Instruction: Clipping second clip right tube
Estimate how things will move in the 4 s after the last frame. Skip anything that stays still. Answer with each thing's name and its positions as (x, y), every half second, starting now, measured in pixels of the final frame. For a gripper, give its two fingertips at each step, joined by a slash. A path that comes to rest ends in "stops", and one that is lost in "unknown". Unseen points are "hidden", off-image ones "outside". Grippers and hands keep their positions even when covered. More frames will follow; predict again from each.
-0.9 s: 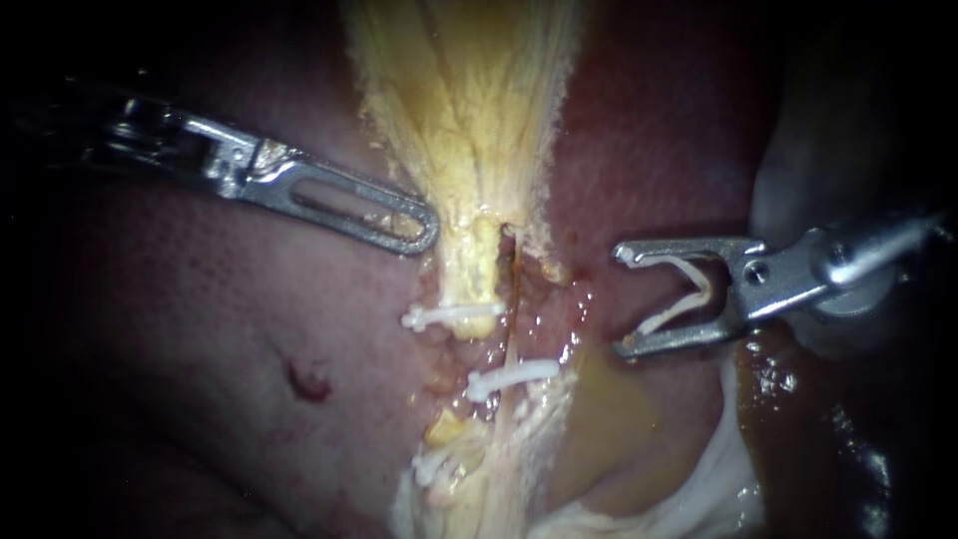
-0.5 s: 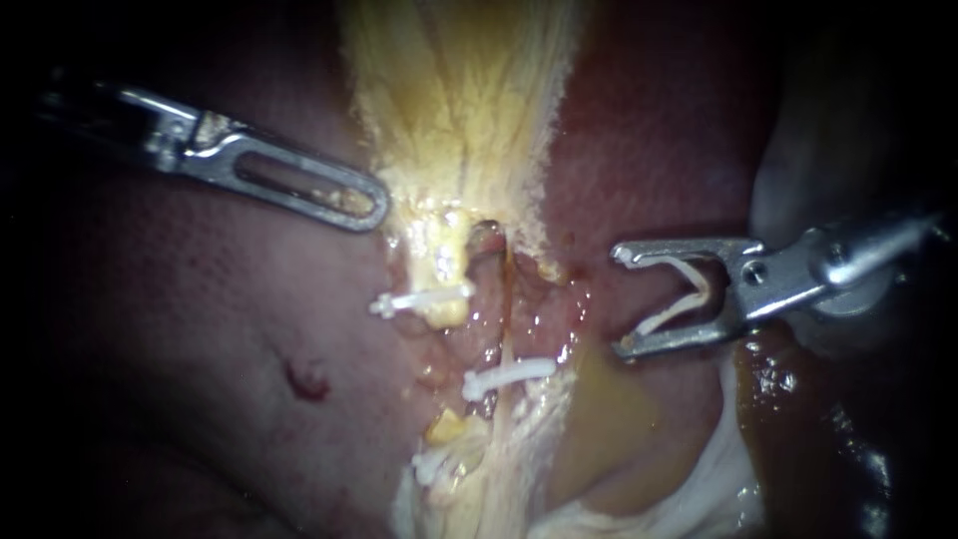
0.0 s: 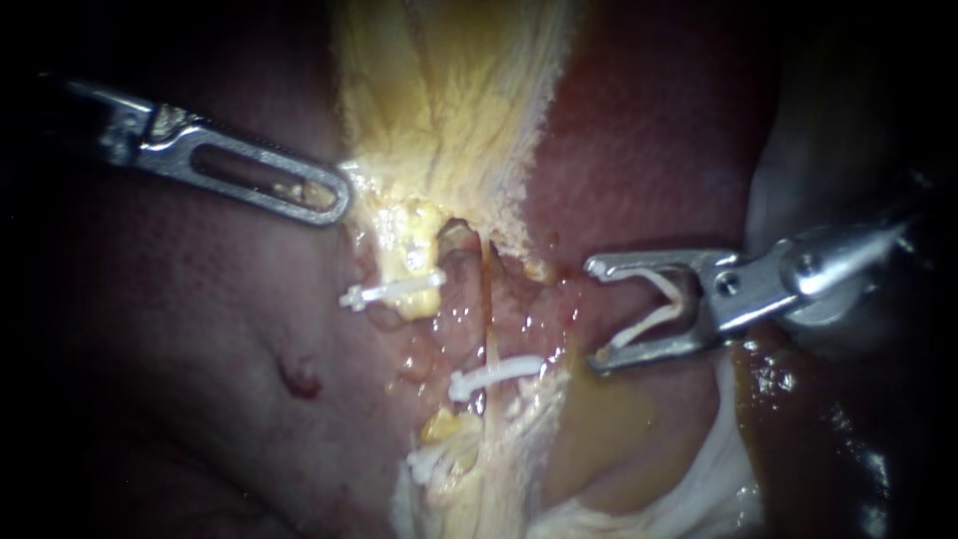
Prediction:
white surgical clip: (639, 307) (575, 340) (534, 341) (501, 352) (495, 364) (497, 385) (498, 391) (497, 395) (495, 386)
right gripper: (587, 265)/(591, 362) (525, 304)/(521, 392) (497, 310)/(482, 391) (458, 323)/(452, 401) (449, 335)/(449, 413) (442, 359)/(449, 439) (442, 362)/(452, 445) (437, 389)/(442, 425) (433, 388)/(439, 404)

